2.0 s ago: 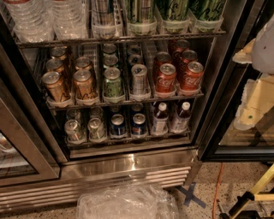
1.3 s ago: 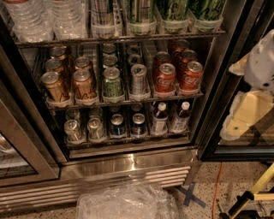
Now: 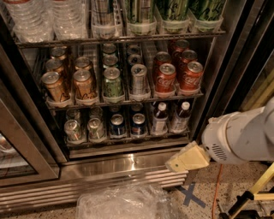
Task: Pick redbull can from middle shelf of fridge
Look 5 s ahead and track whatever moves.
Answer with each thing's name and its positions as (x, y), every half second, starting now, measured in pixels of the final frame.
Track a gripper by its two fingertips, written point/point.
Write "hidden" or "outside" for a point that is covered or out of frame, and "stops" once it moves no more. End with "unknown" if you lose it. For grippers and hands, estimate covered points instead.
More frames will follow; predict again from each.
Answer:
robot gripper with yellow fingers: (168, 166)/(210, 121) (164, 157)/(206, 114) (160, 149)/(207, 112) (155, 141)/(209, 112) (151, 133)/(212, 113) (148, 127)/(211, 110) (146, 121)/(210, 108) (142, 110)/(208, 101) (138, 109)/(205, 101) (123, 111)/(185, 105) (110, 114)/(172, 108)

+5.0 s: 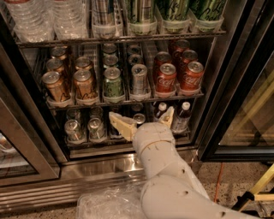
robot gripper with yellow fingers: (110, 114)/(172, 108) (113, 109)/(175, 105) (115, 105)/(176, 103) (115, 102)/(176, 101) (115, 101)/(174, 99) (117, 101)/(173, 100) (120, 104)/(167, 100) (115, 103)/(168, 98) (109, 102)/(168, 95) (110, 99)/(159, 91) (111, 95)/(149, 87)

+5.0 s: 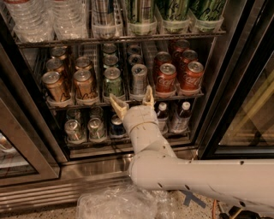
silver Red Bull can: (139, 80) (139, 80) (139, 80) (139, 80) (139, 80) (139, 80) (139, 80) (139, 80) (141, 77) (143, 73) (145, 72)
robot gripper with yellow fingers: (111, 95)/(149, 87) (116, 92)/(153, 84) (120, 86)/(153, 80) (122, 84)/(151, 79) (126, 81)/(150, 77) (129, 79)/(149, 76) (129, 79)/(149, 76) (129, 79)/(149, 76) (131, 75)/(151, 72) (132, 69)/(154, 67) (133, 66)/(157, 65)

